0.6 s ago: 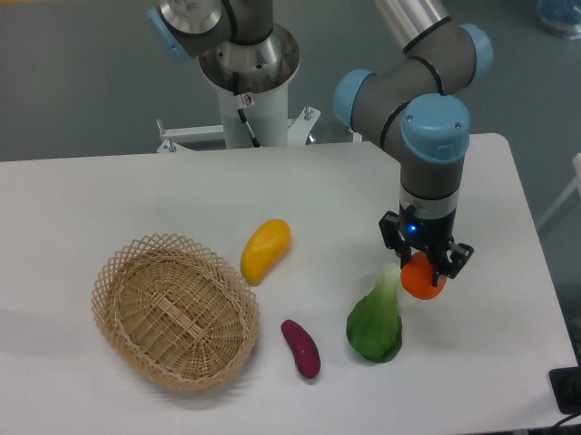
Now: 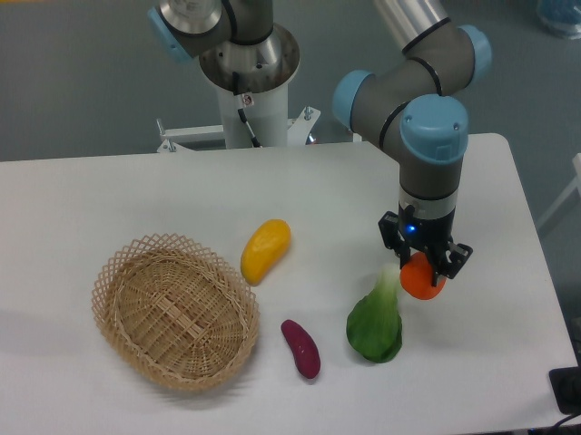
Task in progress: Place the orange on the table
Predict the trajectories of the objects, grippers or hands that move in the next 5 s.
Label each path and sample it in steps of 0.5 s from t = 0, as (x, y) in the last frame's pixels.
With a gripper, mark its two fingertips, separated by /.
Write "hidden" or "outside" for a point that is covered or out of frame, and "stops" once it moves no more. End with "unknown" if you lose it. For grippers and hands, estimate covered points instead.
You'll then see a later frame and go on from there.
orange: (422, 276) (410, 272) (390, 265) (358, 260) (328, 258) (330, 266) stops
gripper: (431, 280)/(408, 268) (424, 275)/(402, 264) (404, 268)/(383, 257) (365, 259)/(346, 246) (337, 262)/(317, 246) (339, 265)/(313, 244) (351, 278)/(312, 251) (400, 275)/(355, 252) (434, 280)/(384, 259) (461, 283)/(409, 262) (470, 277)/(419, 253)

